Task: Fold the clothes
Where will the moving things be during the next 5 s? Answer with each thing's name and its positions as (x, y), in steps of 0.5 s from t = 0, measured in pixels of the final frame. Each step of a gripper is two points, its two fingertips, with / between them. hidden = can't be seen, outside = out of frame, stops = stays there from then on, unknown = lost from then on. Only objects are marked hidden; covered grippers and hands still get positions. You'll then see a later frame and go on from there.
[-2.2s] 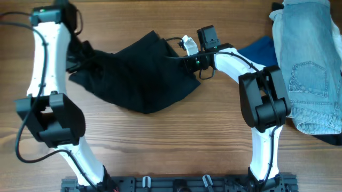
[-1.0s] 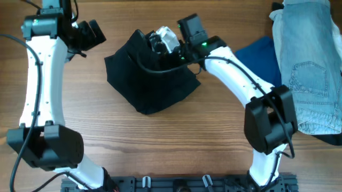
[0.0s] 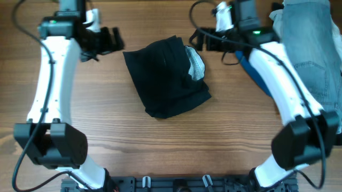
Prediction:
black shorts: (167, 76) (167, 76) (153, 67) (117, 43) (89, 34) (93, 35) (91, 31) (83, 28) (76, 30) stops
robot's left gripper: (98, 52)/(123, 44) (191, 79)/(204, 100) (195, 80)/(200, 92) (136, 26)/(137, 26) (90, 9)/(112, 20) (79, 5)/(108, 4) (88, 50)/(110, 46) (76, 44)/(98, 41) (53, 40)/(79, 35) outside/(44, 46) outside/(52, 114)
robot's right gripper: (191, 41)/(214, 42) (222, 29)/(245, 35) (223, 28)/(246, 34) (223, 27)/(245, 32) (224, 26)/(245, 30) (223, 26)/(246, 32) (223, 28)/(246, 33) (223, 27)/(246, 33) (223, 19)/(246, 22) (229, 15)/(254, 17) (229, 15)/(254, 17)

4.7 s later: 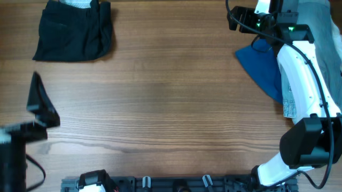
robot's left gripper: outside/(34, 71) (11, 116)/(60, 106) (66, 96)/(102, 97) (84, 98)/(115, 101) (88, 100)/(118, 104) stops
robot's right gripper: (229, 14)/(254, 17) (229, 14)/(254, 17) (229, 14)/(254, 17) (229, 14)/(254, 17) (229, 14)/(254, 17) (229, 14)/(254, 17) (247, 15)/(280, 14) (241, 93)/(271, 88) (245, 97)/(273, 96) (240, 99)/(268, 97) (240, 99)/(268, 97)

